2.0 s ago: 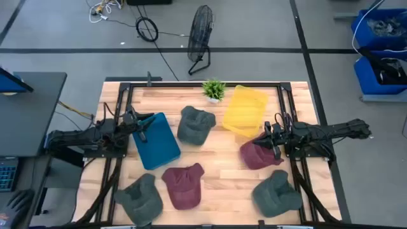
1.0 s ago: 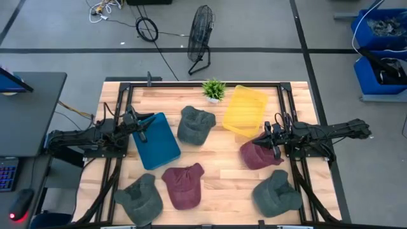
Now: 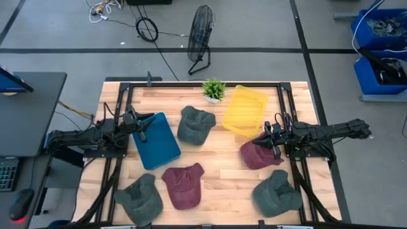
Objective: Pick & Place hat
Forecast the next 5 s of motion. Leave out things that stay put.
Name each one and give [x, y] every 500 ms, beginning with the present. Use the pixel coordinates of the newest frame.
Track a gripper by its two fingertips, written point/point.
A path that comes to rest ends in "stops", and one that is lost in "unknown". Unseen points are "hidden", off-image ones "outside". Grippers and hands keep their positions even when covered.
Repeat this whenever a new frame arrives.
robot's left gripper: [154, 114]/[155, 117] [154, 114]/[155, 117] [154, 114]/[155, 117] [154, 114]/[155, 117] [154, 114]/[155, 117] [154, 114]/[156, 117] [153, 120]/[153, 124] [151, 109]/[152, 120] [179, 109]/[181, 118] [195, 116]/[197, 124] [194, 121]/[196, 126]
robot's right gripper: [252, 143]/[252, 142] [252, 143]/[252, 142] [252, 143]/[252, 142] [252, 143]/[252, 142] [252, 143]/[252, 142] [252, 143]/[252, 142] [252, 143]/[252, 142] [252, 137]/[252, 136] [252, 138]/[252, 138] [252, 132]/[252, 132] [252, 132]/[252, 131]

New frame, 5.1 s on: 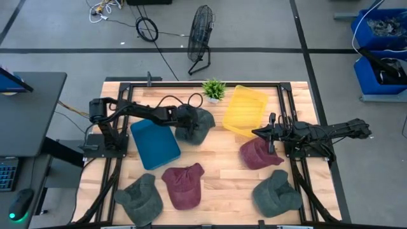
dark green cap: [194, 126] [188, 121] [182, 117] [172, 124] [159, 138] [157, 144] [154, 147] stops
dark green cap: [141, 200] [141, 200] [141, 200] [141, 200] [141, 200] [141, 200] [141, 200] [141, 200] [141, 200] [143, 202] [147, 184]
robot's left gripper: [194, 121]/[195, 124] [198, 117]/[198, 117] [187, 111]/[187, 111] [157, 129]/[157, 129] [150, 139]/[150, 139] [159, 146]/[159, 146] [157, 144]/[157, 144] [144, 179]/[147, 183] [141, 196]/[148, 202] [149, 204]/[149, 205] [151, 181]/[151, 182]

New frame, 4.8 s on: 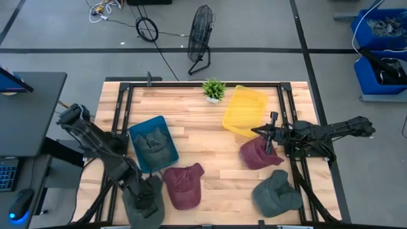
dark green cap: [144, 204] [151, 156] [155, 148] stops
dark green cap: [276, 195] [276, 195] [276, 195] [276, 195] [276, 195] [276, 195] [276, 195] [277, 195] [279, 195] [272, 193] [266, 190]
robot's left gripper: [149, 208]/[149, 208] [152, 148]/[153, 148] [159, 152]/[160, 153] [157, 149]/[161, 154] [155, 136]/[158, 142] [158, 107]/[162, 113] [151, 93]/[156, 98] stops
robot's right gripper: [251, 130]/[251, 130] [251, 130]/[251, 130] [251, 131]/[251, 130] [252, 128]/[252, 128] [255, 132]/[254, 129] [241, 141]/[240, 136] [268, 181]/[271, 178] [272, 194]/[276, 192] [280, 199]/[285, 197] [274, 195]/[278, 194] [271, 196]/[276, 195]

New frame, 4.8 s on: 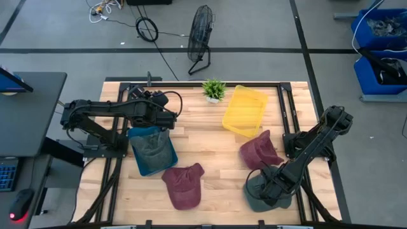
dark green cap: [267, 190] [265, 190] [262, 190] [260, 190] [243, 174] [226, 158] [209, 142] [213, 143] [213, 140] [198, 138] [175, 141]
robot's left gripper: [152, 93]/[157, 98] [152, 93]/[157, 98] [152, 93]/[157, 98] [152, 93]/[157, 98] [162, 103]/[167, 109] [198, 137]/[198, 145] [214, 141]/[212, 148] [212, 135]/[210, 142] [207, 140]/[207, 140] [178, 132]/[178, 132] [146, 147]/[146, 147]
robot's right gripper: [267, 194]/[272, 193] [267, 194]/[271, 192] [264, 191]/[268, 189] [259, 190]/[259, 190] [240, 158]/[240, 158] [218, 146]/[218, 146] [215, 143]/[215, 143] [215, 144]/[215, 144] [215, 143]/[214, 143] [217, 140]/[216, 134] [218, 141]/[217, 137]

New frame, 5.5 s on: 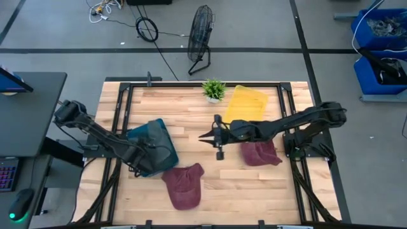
dark green cap: [152, 144] [155, 147] [157, 150] [157, 151] [156, 154] stops
maroon cap: [260, 150] [260, 150] [260, 150] [260, 150] [260, 150] [261, 151] [260, 152] [248, 144] [236, 136] [238, 126] [244, 117]
maroon cap: [184, 186] [185, 189] [186, 190] [186, 190] [186, 193] stops
blue plastic tray: [153, 148] [156, 150] [158, 151] [158, 151] [157, 155] stops
robot's left gripper: [143, 149]/[143, 150] [148, 150]/[148, 154] [159, 146]/[161, 152] [160, 150]/[161, 152] [169, 152]/[169, 154] [172, 137]/[173, 140] [175, 126]/[176, 129] [178, 117]/[179, 120] stops
robot's right gripper: [199, 140]/[199, 137] [189, 140]/[189, 140] [195, 129]/[195, 129] [216, 125]/[216, 125] [226, 129]/[226, 129] [250, 144]/[253, 141] [256, 152]/[260, 150] [255, 152]/[256, 152] [239, 146]/[239, 146] [252, 105]/[253, 105] [249, 107]/[249, 107]

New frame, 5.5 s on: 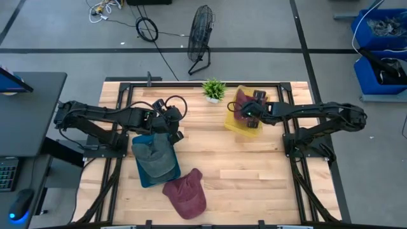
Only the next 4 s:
maroon cap: [186, 195] [186, 195] [186, 195] [186, 195] [188, 195] [199, 185] [211, 176] [212, 173] [213, 170]
robot's left gripper: [179, 116]/[181, 119] [182, 140]/[183, 143] [180, 157]/[181, 160] [190, 175]/[190, 180] [190, 176]/[192, 182] [201, 172]/[201, 172] [209, 165]/[209, 165] [210, 157]/[210, 158] [210, 151]/[209, 155]
robot's right gripper: [248, 107]/[249, 103] [225, 135]/[224, 130] [212, 157]/[209, 149] [216, 154]/[214, 146] [218, 154]/[216, 146] [217, 164]/[214, 157] [214, 163]/[210, 155] [213, 159]/[212, 156] [215, 154]/[215, 154]

